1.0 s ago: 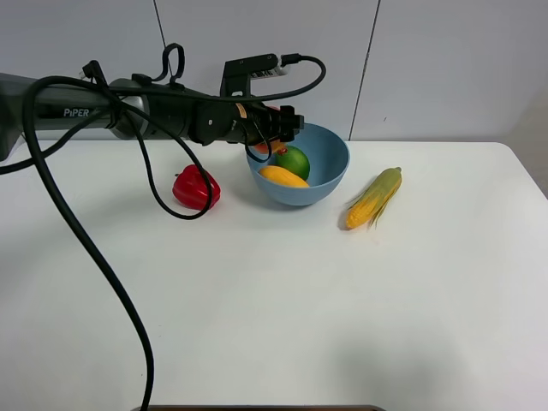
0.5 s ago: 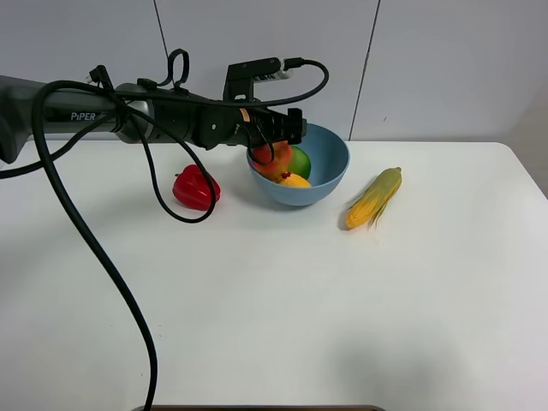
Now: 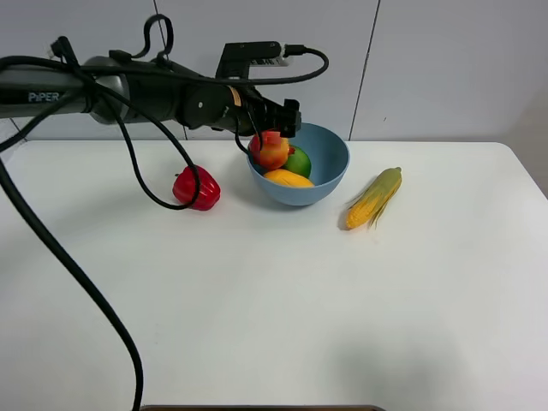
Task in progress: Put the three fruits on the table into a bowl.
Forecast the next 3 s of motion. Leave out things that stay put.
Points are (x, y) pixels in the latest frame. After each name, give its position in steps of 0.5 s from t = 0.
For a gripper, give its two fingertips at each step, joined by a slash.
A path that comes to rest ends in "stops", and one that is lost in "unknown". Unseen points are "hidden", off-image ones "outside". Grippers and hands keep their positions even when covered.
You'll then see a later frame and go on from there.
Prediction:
black gripper: (295, 131)/(300, 122) (236, 115)/(242, 108) (150, 125)/(158, 116) outside outside outside outside

